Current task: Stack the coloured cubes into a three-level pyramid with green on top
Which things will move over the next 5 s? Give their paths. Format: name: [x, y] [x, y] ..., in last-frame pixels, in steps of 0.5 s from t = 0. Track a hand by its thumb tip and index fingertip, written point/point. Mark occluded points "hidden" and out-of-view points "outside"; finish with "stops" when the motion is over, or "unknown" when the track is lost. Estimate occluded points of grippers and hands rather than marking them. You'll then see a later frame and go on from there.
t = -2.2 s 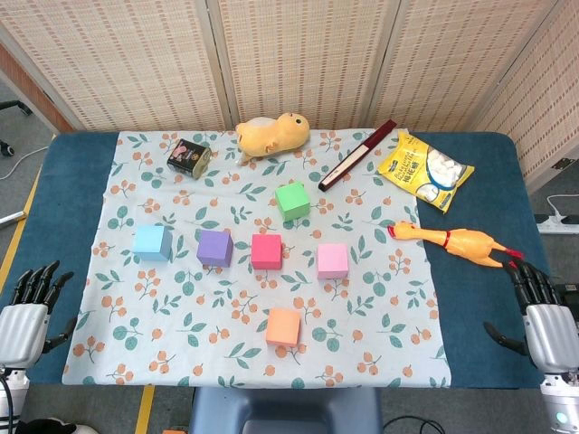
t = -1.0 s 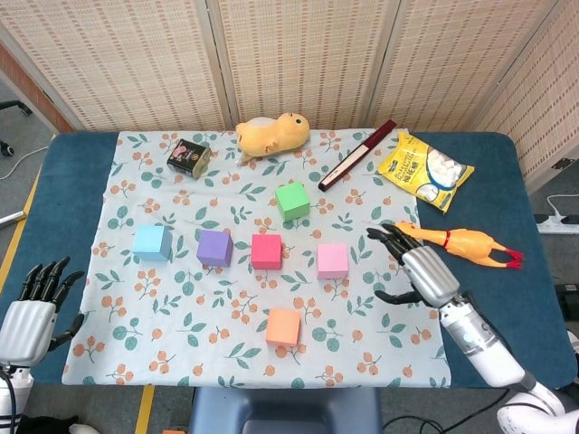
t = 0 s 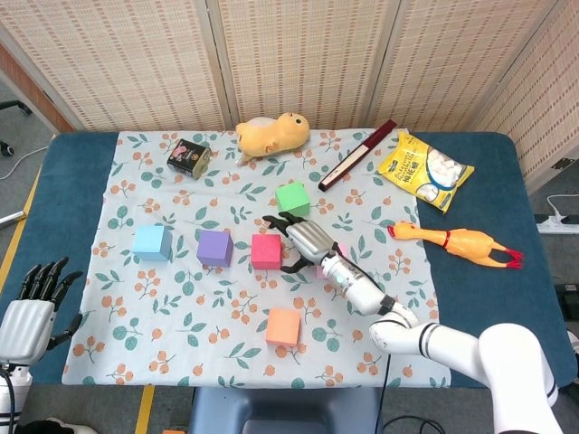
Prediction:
left robot hand: [81, 314]/[82, 273] [83, 313]/[84, 272] [82, 313]/[83, 273] [82, 313]/[83, 272] [99, 299]/[104, 258] [158, 276]/[173, 236] [198, 267]/[220, 227] [208, 265]/[228, 224] [211, 263]/[228, 226] [216, 264]/[227, 231] [222, 263]/[234, 230]
right robot hand: [281, 268]/[263, 218] [275, 266]/[260, 219] [268, 265]/[254, 227] [263, 266]/[248, 221] [269, 264]/[251, 210] [343, 271]/[330, 208] [405, 286]/[402, 218] [418, 294]/[419, 226] [420, 296]/[421, 228] [422, 297]/[423, 229] [427, 297]/[428, 229]

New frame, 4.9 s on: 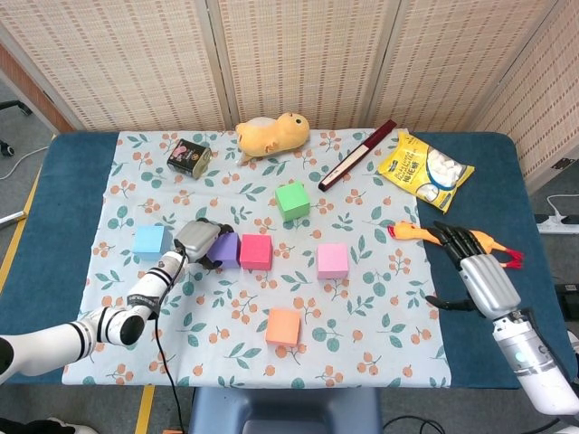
purple cube: [223, 250] [228, 252] [230, 252] [232, 252] [234, 252] stops
left robot hand: [221, 263]/[233, 230] [225, 264]/[238, 231] [228, 264]/[241, 231] [230, 264]/[244, 231] [232, 264]/[249, 228] [232, 264]/[250, 228] [233, 266]/[251, 229] [234, 266]/[252, 230] [235, 267]/[253, 230] [235, 269]/[253, 229] [229, 266]/[247, 224]
right robot hand: [426, 297]/[427, 230] [429, 298]/[431, 229] [431, 298]/[434, 229] [433, 297]/[437, 229] [435, 297]/[440, 230] [436, 299]/[441, 231] [437, 299]/[442, 231] [438, 300]/[443, 231] [439, 300]/[445, 231] [441, 300]/[446, 231] [436, 300]/[439, 231]

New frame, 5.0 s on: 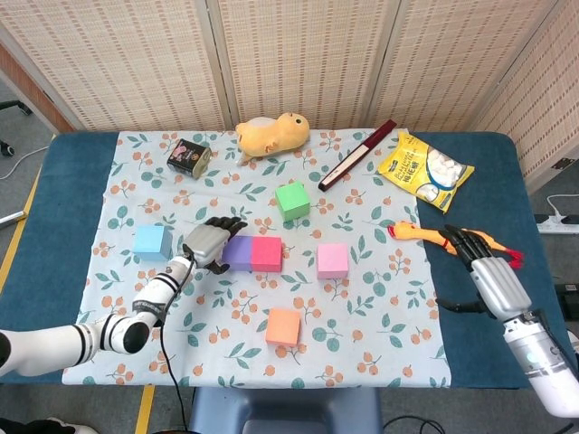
pink cube: [332, 260] [332, 260] [332, 260] [331, 260] [329, 258] [311, 256] [300, 254] [296, 255] stops
left robot hand: [229, 266]/[247, 224] [188, 258]/[200, 209] [176, 269]/[188, 218] [176, 271]/[188, 220] [176, 269]/[187, 218] [175, 271]/[186, 219] [175, 273]/[186, 221] [175, 274]/[187, 222] stops
right robot hand: [436, 300]/[439, 231] [384, 286]/[375, 225] [344, 277]/[329, 226] [337, 276]/[325, 234] [333, 274]/[325, 237] [314, 271]/[306, 236] [305, 269]/[295, 234] [301, 269]/[291, 236] stops

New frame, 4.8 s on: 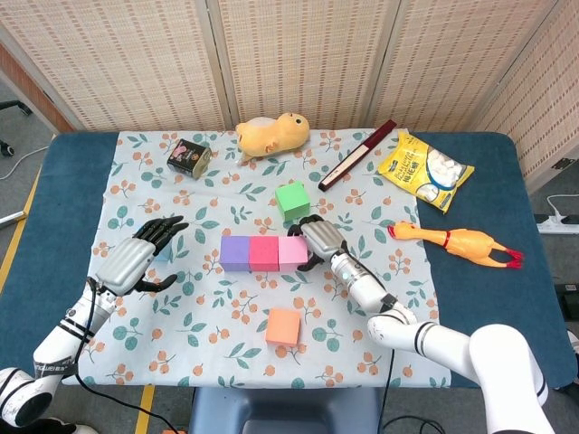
left robot hand: [176, 276]/[188, 224] [176, 276]/[189, 225] [177, 276]/[190, 226] [177, 277]/[190, 226] [177, 277]/[190, 226] [177, 279]/[190, 228] [176, 281]/[189, 231] [175, 281]/[188, 231] [162, 277]/[171, 227] [157, 265]/[162, 220] [154, 261]/[161, 219]
right robot hand: [299, 268]/[288, 234] [296, 269]/[286, 235] [295, 270]/[284, 236] [293, 271]/[279, 229] [295, 272]/[281, 222] [312, 276]/[299, 222] [321, 284]/[308, 229] [308, 287]/[294, 233] [336, 269]/[324, 210] [384, 276]/[379, 208] [394, 279]/[391, 212]

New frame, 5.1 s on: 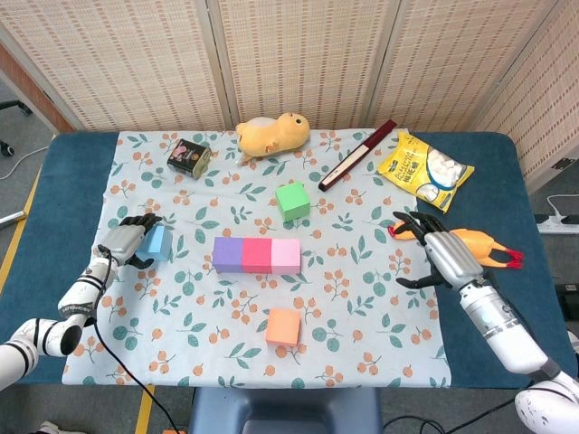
light blue cube: [152, 243] [156, 239] [209, 236] [235, 241] [235, 250] [236, 250] [236, 250] [236, 249] [236, 243] [233, 244] [242, 244]
left robot hand: [153, 260]/[161, 219] [154, 251]/[157, 218] [204, 250]/[214, 214] [232, 256]/[245, 217] [231, 262]/[245, 223] [232, 263]/[251, 216] [227, 262]/[252, 224] [233, 262]/[255, 229] [234, 257]/[250, 223] [232, 258]/[244, 221] [242, 259]/[254, 222]
right robot hand: [396, 279]/[394, 213] [402, 281]/[401, 214] [414, 286]/[416, 218] [425, 286]/[429, 218] [425, 285]/[429, 218] [427, 284]/[432, 216] stops

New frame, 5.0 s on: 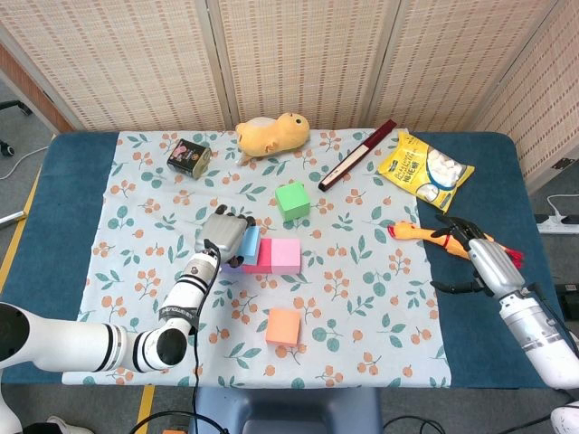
left robot hand: [242, 259]/[254, 222] [240, 259]/[251, 222] [241, 259]/[251, 223] [241, 260]/[250, 223] [240, 259]/[250, 223] [240, 259]/[249, 222] [240, 259]/[249, 222] [240, 260]/[251, 221] [240, 263]/[252, 214] [187, 246]/[187, 194] [174, 296]/[188, 261]
right robot hand: [431, 283]/[436, 216] [429, 283]/[433, 216] [429, 283]/[433, 216] [429, 283]/[433, 216] [429, 283]/[433, 216] [429, 281]/[432, 215] [429, 281]/[433, 214] [430, 280]/[435, 214] [431, 280]/[436, 213] [431, 281]/[436, 215] [392, 278]/[392, 220]

